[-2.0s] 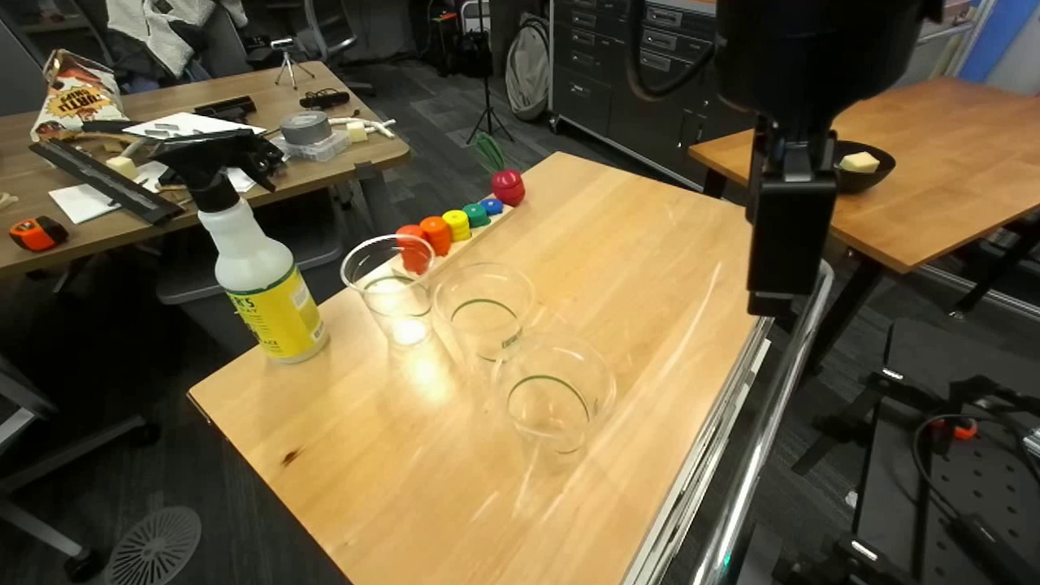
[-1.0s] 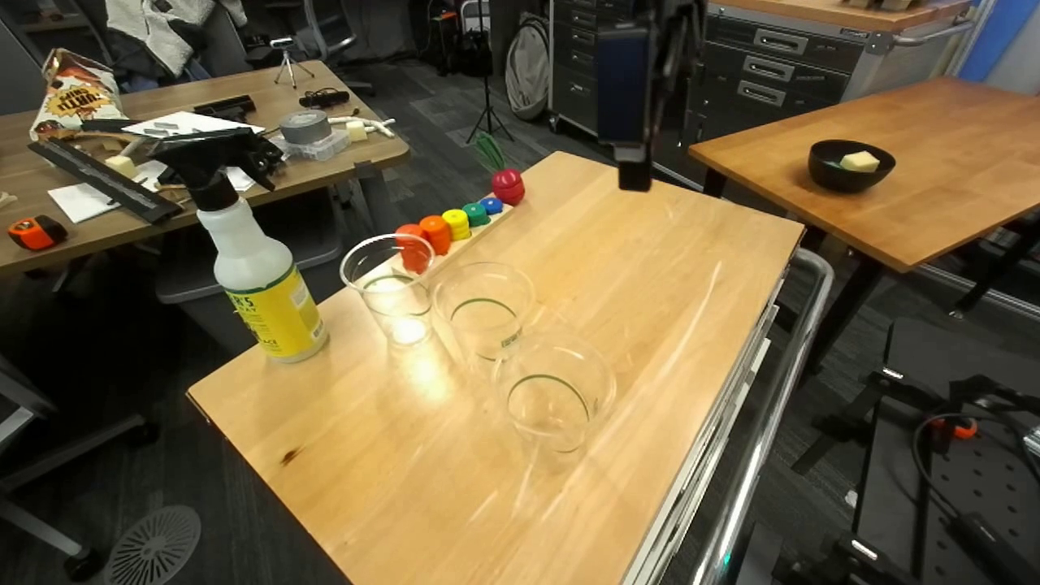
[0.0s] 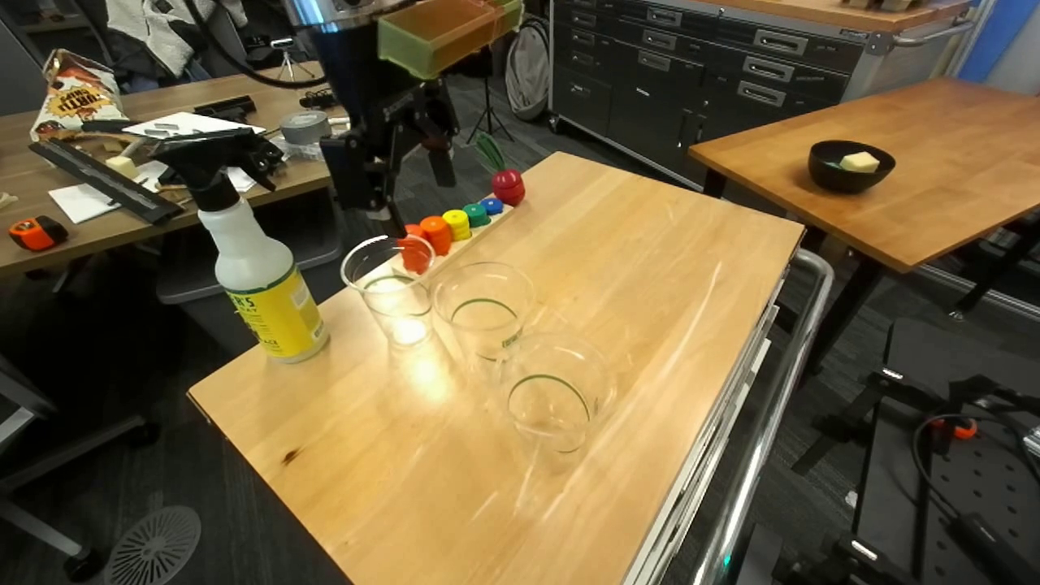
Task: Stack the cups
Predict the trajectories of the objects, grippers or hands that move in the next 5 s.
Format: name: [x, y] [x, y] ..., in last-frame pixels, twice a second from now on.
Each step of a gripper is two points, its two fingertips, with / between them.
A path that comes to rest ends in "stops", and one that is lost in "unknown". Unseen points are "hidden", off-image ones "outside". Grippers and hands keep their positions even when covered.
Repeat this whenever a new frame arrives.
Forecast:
clear plastic cup: [395, 291] [395, 291] [389, 289] [372, 262] [364, 190] [396, 191] [434, 245] [457, 276] [473, 295] [489, 314] [494, 320]
gripper: [447, 188]/[402, 236] [426, 222]/[387, 265] [416, 261]/[403, 276] [398, 253]/[396, 255] [387, 158]/[384, 159] [427, 158]/[425, 159] [463, 231]/[461, 232] [499, 252]/[497, 253] [515, 275]/[510, 279] [533, 232]/[498, 258] [538, 223]/[490, 263]

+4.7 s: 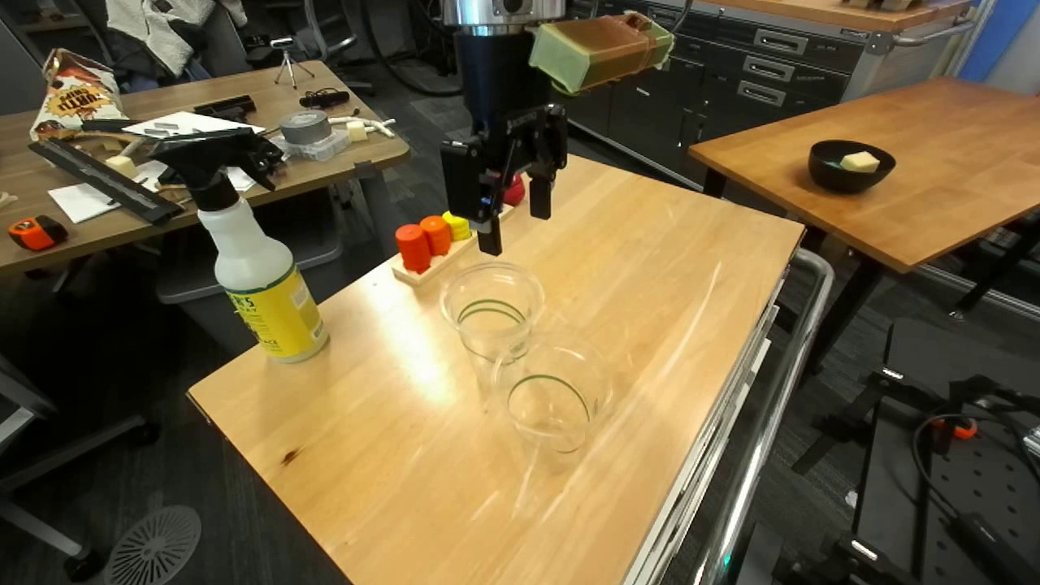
clear plastic cup: [494, 320] [494, 320] [494, 320] [477, 312] [471, 274] [482, 226] [503, 223] [527, 273] [531, 322] [535, 331] [535, 337]
clear plastic cup: [496, 328] [496, 328] [496, 328] [480, 320] [473, 283] [484, 236] [505, 233] [529, 285] [532, 334] [535, 342] [536, 347]
gripper: [538, 222]/[494, 255] [538, 233]/[491, 275] [538, 276]/[505, 308] [509, 292]/[501, 298] [499, 268]/[495, 270] [515, 191]/[511, 192] [541, 195]/[537, 198] [568, 230]/[564, 233] [565, 298]/[561, 301] [581, 319]/[577, 323] [562, 303]/[559, 306]

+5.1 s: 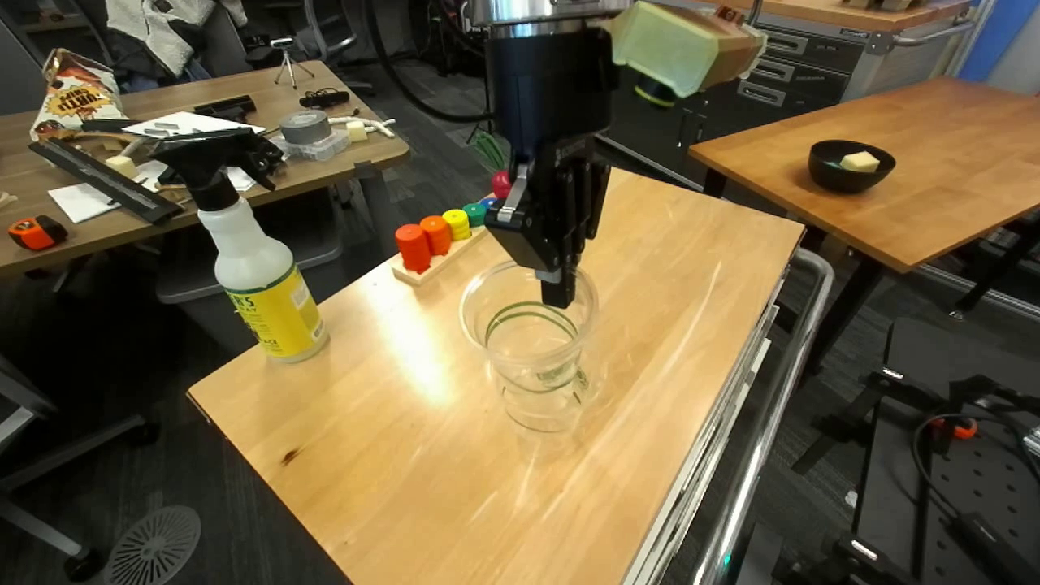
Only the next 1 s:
clear plastic cup: [533, 336] [549, 369] [549, 369]
clear plastic cup: [535, 346] [549, 377] [549, 377]
gripper: [561, 303]/[558, 306] [572, 277]/[546, 310] [608, 194]/[548, 242]

